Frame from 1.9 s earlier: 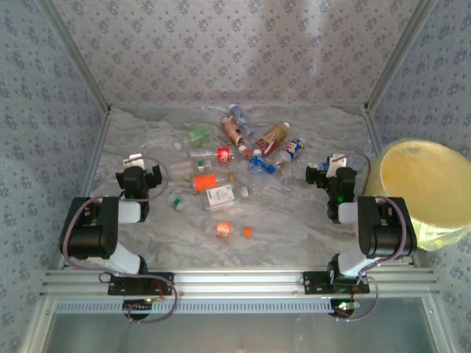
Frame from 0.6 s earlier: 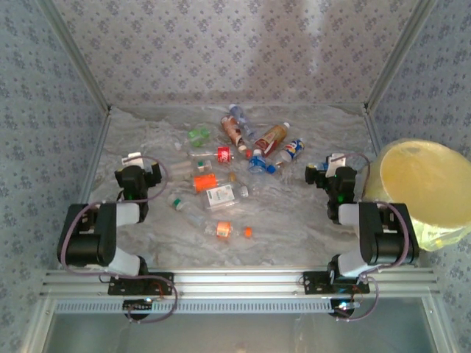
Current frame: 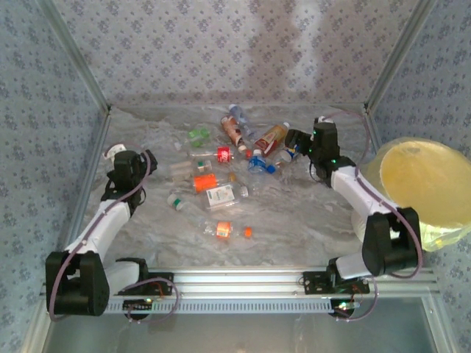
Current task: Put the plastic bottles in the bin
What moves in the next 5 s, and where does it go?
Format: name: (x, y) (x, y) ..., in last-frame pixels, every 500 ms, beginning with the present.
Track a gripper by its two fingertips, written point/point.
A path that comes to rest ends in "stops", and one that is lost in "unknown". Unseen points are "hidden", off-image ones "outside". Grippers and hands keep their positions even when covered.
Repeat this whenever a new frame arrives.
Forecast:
clear bottle with blue label and white cap: hidden (327, 168) (327, 168) (335, 167) (374, 164) (413, 161) (440, 162) (419, 173) (401, 162) hidden hidden
white bin with yellow liner: (413, 195) (414, 195) (418, 197) (420, 198) (418, 198) (416, 197) (413, 197) (410, 196) (403, 195) stops
robot's left gripper: (122, 169)/(144, 155) (135, 183)/(155, 167) (135, 184)/(154, 167) (134, 185)/(153, 168) (136, 184)/(155, 167) (146, 174)/(163, 158) (148, 172)/(165, 156) (146, 172)/(163, 155) (145, 174)/(162, 158) (143, 175)/(161, 157) (142, 181)/(159, 162)
robot's right gripper: (292, 135)/(316, 143) (306, 148)/(320, 170) (314, 158)/(320, 181) (311, 159)/(315, 173) (301, 134)/(312, 145) (347, 119)/(366, 125) (413, 177)/(430, 190) (387, 171)/(400, 183) (377, 164)/(394, 180) (388, 153)/(410, 177) (339, 132)/(366, 144)

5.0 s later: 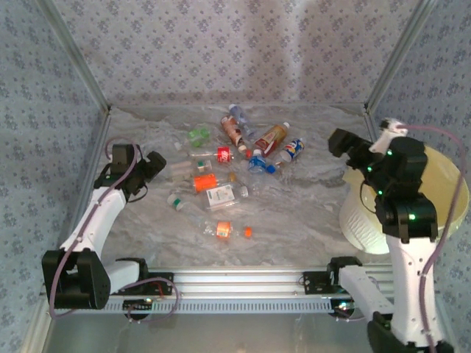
clear bottle with green neck band: (189, 211) (189, 211) (189, 211) (189, 211) (190, 210) (193, 193) (196, 176) (201, 163) (210, 154) (223, 147) (273, 134)
robot's left gripper: (142, 181)/(159, 162) (142, 197)/(160, 177) (162, 219)/(180, 200) (168, 208)/(177, 194) (172, 203)/(177, 194) (163, 191)/(169, 182) (167, 151)/(175, 146) (197, 129)/(205, 126) (209, 123)/(216, 121) (205, 124)/(222, 120) (194, 129)/(213, 124)
robot's right gripper: (337, 132)/(365, 144) (244, 143)/(272, 133) (234, 148)/(260, 139) (243, 150)/(270, 143) (245, 149)/(273, 142) (248, 151)/(275, 144) (244, 155)/(267, 144) (214, 167)/(229, 155) (204, 167)/(218, 157) (214, 160)/(223, 155) (257, 146)/(270, 141)

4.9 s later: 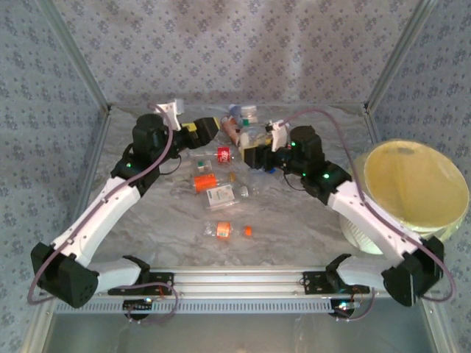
clear bottle with green neck band: (251, 135) (363, 128) (422, 156) (441, 186) hidden hidden hidden hidden hidden hidden hidden
robot's left gripper: (198, 126)/(216, 121) (185, 142)/(206, 136) (180, 143)/(201, 134) (178, 142)/(197, 132) (178, 144)/(197, 133) (171, 146)/(190, 134) (165, 163)/(184, 148) (163, 187)/(181, 169) (157, 188)/(175, 169) (151, 192)/(167, 172) (152, 193)/(168, 173)
robot's right gripper: (243, 150)/(254, 146) (343, 131)/(364, 132) (406, 165)/(428, 174) (435, 193)/(452, 208) (425, 190)/(446, 210) (412, 175)/(440, 197) (364, 146)/(395, 162) (279, 149)/(307, 141) (217, 226)/(223, 199) (215, 241)/(214, 217) (222, 240)/(221, 222)

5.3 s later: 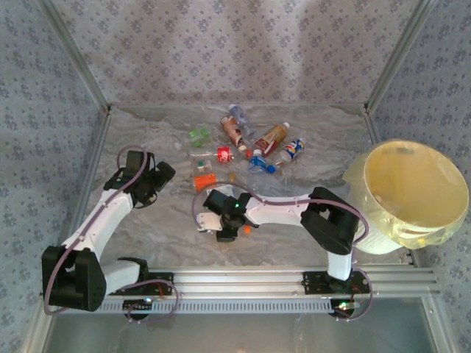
clear bottle with orange cap: (226, 227) (228, 208) (262, 168) (327, 142) (382, 151) (392, 175) hidden hidden (377, 185) stops
robot's left gripper: (152, 193)/(169, 174) (164, 176)/(182, 160) (195, 161)/(208, 150) (203, 155)/(214, 147) (201, 156)/(214, 146) (189, 164)/(206, 152) (172, 169)/(192, 156) (164, 173)/(183, 157) (161, 177)/(177, 158) (168, 185)/(178, 162) (175, 183)/(178, 161)
robot's right gripper: (221, 236)/(221, 223) (219, 214)/(222, 202) (249, 167)/(257, 159) (317, 132)/(331, 129) (385, 139)/(401, 144) (388, 166)/(399, 174) (375, 163)/(393, 176) (379, 154)/(404, 171) (310, 145)/(342, 141) (262, 162)/(289, 142) (261, 165)/(288, 144)

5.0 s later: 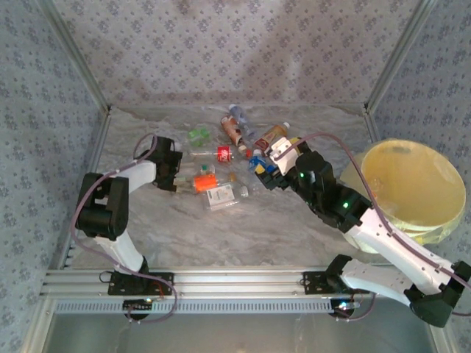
square clear bottle with green neck band: (190, 171) (189, 171) (184, 161) (184, 154) (196, 152) (216, 152) (259, 148) (318, 141) (377, 134) (411, 156) (409, 184)
robot's left gripper: (175, 183)/(178, 161) (177, 175)/(179, 161) (171, 166)/(174, 151) (162, 148)/(169, 135) (185, 141)/(195, 133) (210, 136)/(219, 131) (216, 135)/(224, 131) (210, 133)/(225, 126) (192, 139)/(209, 129) (191, 145)/(208, 135) (192, 152)/(210, 142)
robot's right gripper: (261, 165)/(287, 144) (262, 168)/(289, 147) (257, 165)/(285, 147) (248, 166)/(275, 153) (233, 170)/(255, 155) (215, 174)/(233, 162) (221, 170)/(228, 165) (243, 166)/(252, 162) (339, 139)/(353, 140) (397, 172)/(411, 180) (395, 184)/(412, 199)

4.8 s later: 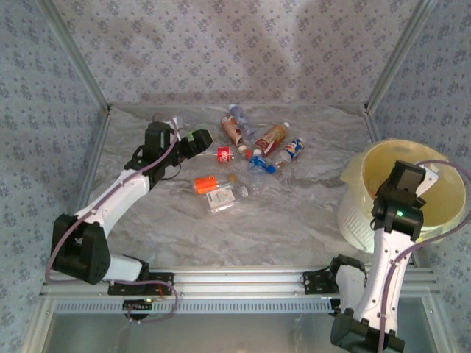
square clear bottle with green neck band: (409, 184) hidden hidden hidden hidden hidden hidden hidden hidden (403, 217) (403, 217)
square clear bottle with white label: (224, 197) (224, 197) (224, 197) (224, 197) (225, 197) (227, 197) (228, 196) (231, 193) (241, 166) (246, 146) (252, 143)
robot's left gripper: (193, 147)/(210, 137) (189, 159)/(209, 151) (204, 168)/(227, 176) (207, 193)/(227, 208) (207, 193)/(225, 210) (211, 191)/(228, 210) (211, 195)/(225, 216) (213, 193)/(225, 210) (222, 161)/(238, 177) (228, 147)/(245, 162) (237, 146)/(254, 162)
robot's right gripper: (396, 188)/(411, 200) (393, 181)/(414, 198) (383, 158)/(414, 179) (339, 142)/(367, 148) (322, 144)/(350, 144) (315, 144)/(344, 143) (315, 145)/(345, 143) (313, 145)/(343, 143) (283, 144)/(308, 143) (251, 141)/(272, 141) (253, 135)/(270, 138)

